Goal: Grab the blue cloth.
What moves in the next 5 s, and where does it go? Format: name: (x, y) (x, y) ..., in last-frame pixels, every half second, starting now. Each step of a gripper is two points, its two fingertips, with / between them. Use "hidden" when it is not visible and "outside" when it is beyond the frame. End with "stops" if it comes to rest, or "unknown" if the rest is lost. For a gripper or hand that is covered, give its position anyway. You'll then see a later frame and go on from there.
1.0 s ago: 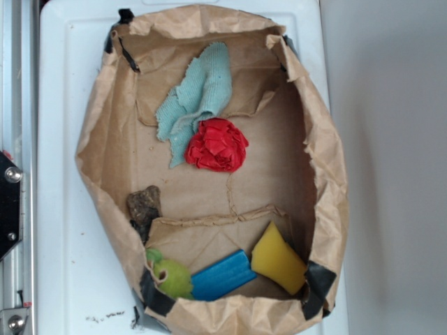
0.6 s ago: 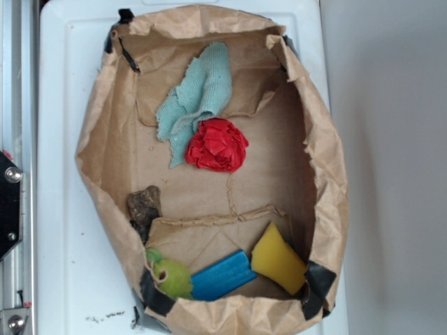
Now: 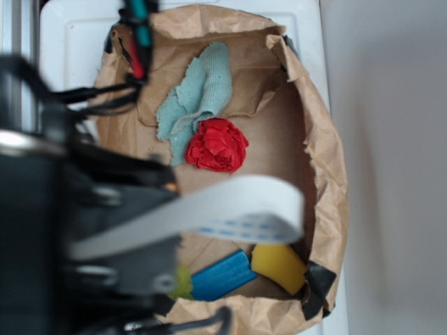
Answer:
black robot gripper: (91, 202)/(91, 279) (150, 136)/(217, 153) (174, 113)/(233, 137) (180, 108)/(237, 133) (182, 101)/(237, 133) (193, 90)/(237, 119) (192, 86)/(235, 114) (188, 85)/(233, 110) (186, 84)/(232, 108) (188, 83)/(232, 107) (190, 83)/(232, 105)

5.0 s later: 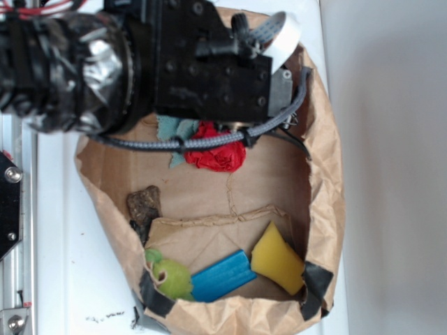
light blue cloth: (196, 100) (196, 101) (196, 102) (197, 106) (200, 114) (199, 120) (189, 121) (178, 122) (168, 124) (170, 135) (171, 142)
red crumpled paper ball: (217, 145) (217, 145) (217, 145) (220, 151) (225, 161) (229, 170) (228, 176) (227, 183) (226, 189) stops
black robot gripper: (190, 83)/(232, 105) (201, 89)/(225, 102) (206, 92)/(220, 100) (206, 95)/(219, 102) (206, 97)/(220, 104) (205, 101)/(218, 107) (197, 104)/(210, 107) (188, 108)/(202, 107) (180, 112)/(194, 107) (180, 124)/(196, 119) (180, 131)/(198, 126)

